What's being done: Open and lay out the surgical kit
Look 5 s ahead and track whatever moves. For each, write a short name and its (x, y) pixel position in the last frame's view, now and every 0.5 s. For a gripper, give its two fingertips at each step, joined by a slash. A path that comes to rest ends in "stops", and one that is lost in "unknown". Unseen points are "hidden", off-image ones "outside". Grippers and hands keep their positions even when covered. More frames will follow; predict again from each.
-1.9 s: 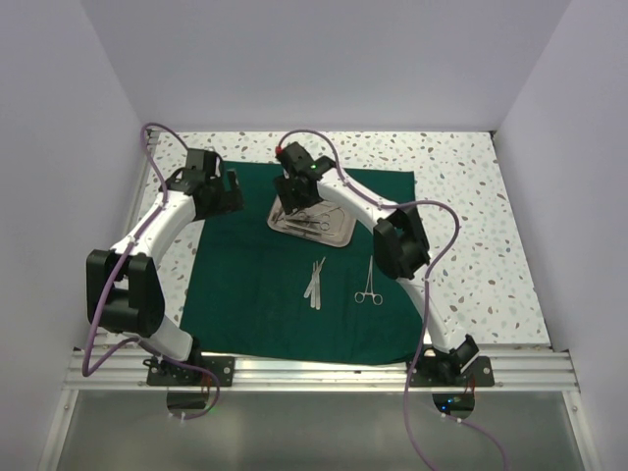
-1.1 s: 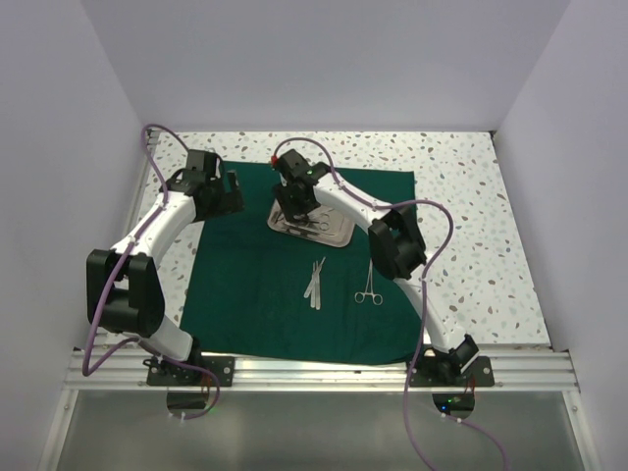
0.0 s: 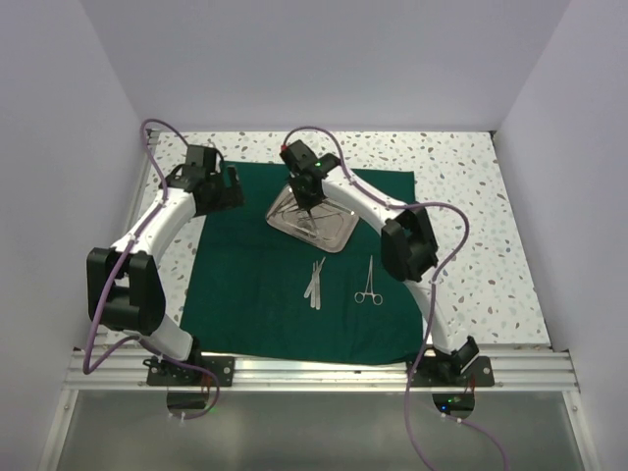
steel scissors: (311, 221) (357, 259) (365, 274) (368, 283) stops
robot's left gripper: (209, 211)/(240, 203) (231, 200)/(263, 196) (289, 190)/(319, 198) (301, 187)/(326, 199) (310, 194)/(323, 201) (307, 191)/(314, 195) (302, 182)/(312, 186) (301, 201)/(308, 204) (304, 205)/(311, 208) (308, 204)/(312, 206) (307, 187)/(312, 189)
robot's right gripper: (308, 207)/(308, 207) (353, 238)/(354, 237) (355, 258)/(383, 255) (380, 250)/(411, 248) (382, 252)/(413, 250) (380, 252)/(411, 249) (378, 252)/(409, 249) (377, 253)/(407, 249) (375, 254)/(405, 250) (372, 251)/(401, 247) (369, 246)/(398, 242)

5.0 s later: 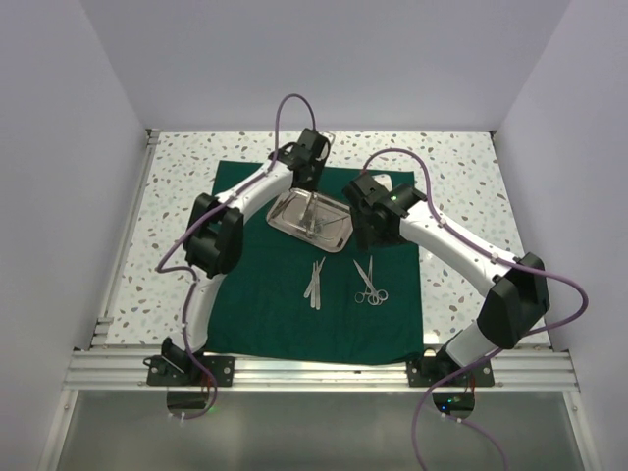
thin steel tweezers: (283, 204) (283, 204) (283, 204) (285, 206) (284, 207) (281, 209) (266, 230) (246, 259) (242, 276) stops
robot's left gripper: (308, 186)/(310, 187) (292, 193)/(299, 195) (275, 199)/(286, 202) (280, 201)/(286, 204) (278, 202)/(283, 204) (268, 204)/(268, 204) (268, 190)/(268, 190) (244, 241)/(244, 241) (237, 245)/(264, 248) (282, 197)/(302, 200) (293, 199)/(305, 201)

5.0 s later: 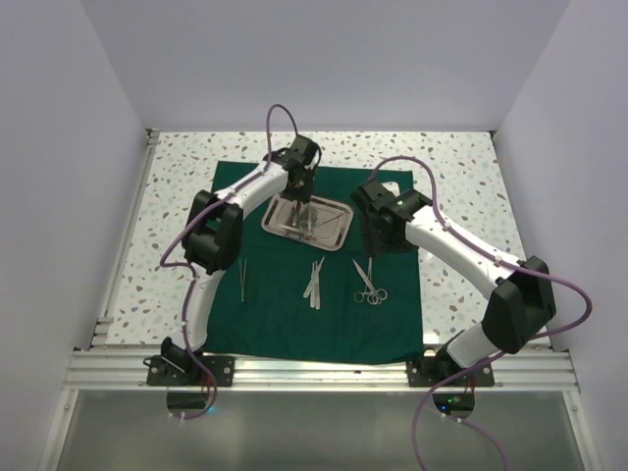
flat steel tweezers: (298, 205) (293, 205) (273, 221) (239, 275) (232, 287) stops
flat steel tweezers: (309, 213) (309, 213) (309, 213) (309, 213) (309, 213) (309, 213) (309, 214) (302, 213) (278, 223) (243, 280) (250, 277)
robot's left gripper: (294, 200)/(304, 202) (298, 204)/(298, 204) (271, 198)/(271, 198) (236, 275)/(247, 275) (260, 215)/(275, 215) (294, 196)/(305, 196) (303, 205)/(312, 206) (310, 210)/(310, 210) (273, 208)/(273, 208) (243, 269)/(244, 269) (250, 220)/(283, 223)
robot's right gripper: (377, 254)/(404, 249) (376, 250)/(403, 246) (367, 245)/(394, 241) (366, 253)/(392, 249) (373, 259)/(400, 255) (381, 260)/(408, 257) (382, 262)/(409, 258) (382, 262)/(409, 259) (379, 263)/(405, 259) (378, 267)/(404, 264) (382, 270)/(409, 267)

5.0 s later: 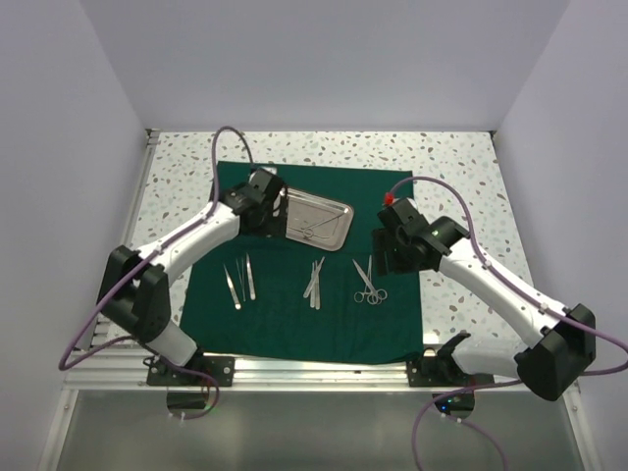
ring-handled steel forceps: (322, 225) (322, 225) (322, 225) (320, 223) (312, 222) (309, 223) (308, 224) (307, 217) (302, 206) (308, 214) (341, 259)
robot's left gripper: (243, 229)/(277, 232) (296, 203)/(320, 210) (319, 211)/(340, 221) (324, 203)/(340, 211) (323, 204)/(331, 208) (314, 206)/(327, 212) (309, 210)/(318, 215) (320, 209)/(320, 209) (312, 206)/(312, 206) (308, 180)/(308, 180) (348, 227)/(348, 227)
robot's right gripper: (382, 270)/(408, 266) (391, 271)/(418, 269) (395, 274)/(423, 272) (397, 275)/(425, 272) (396, 274)/(424, 272) (396, 274)/(424, 272) (395, 274)/(423, 272) (395, 274)/(423, 272) (394, 273)/(422, 271) (393, 272)/(421, 270) (411, 237)/(449, 244)

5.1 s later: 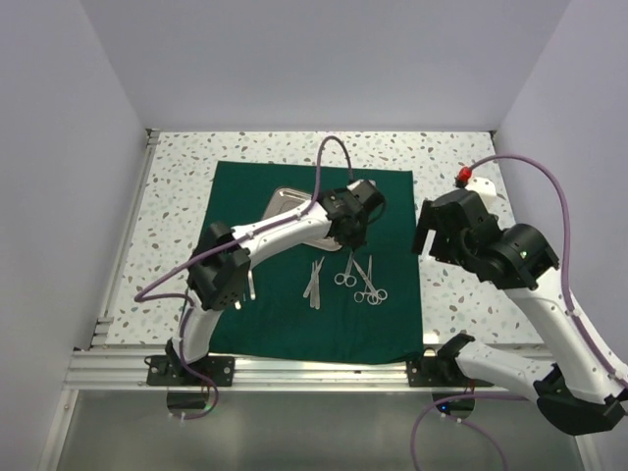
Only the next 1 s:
ring-handled steel forceps: (347, 268) (365, 297) (365, 297)
robot's left gripper: (356, 245)/(356, 245) (365, 268)/(382, 270) (315, 222)/(351, 226)
robot's right gripper: (418, 240)/(456, 248) (427, 251)/(466, 261) (422, 244)/(461, 252)

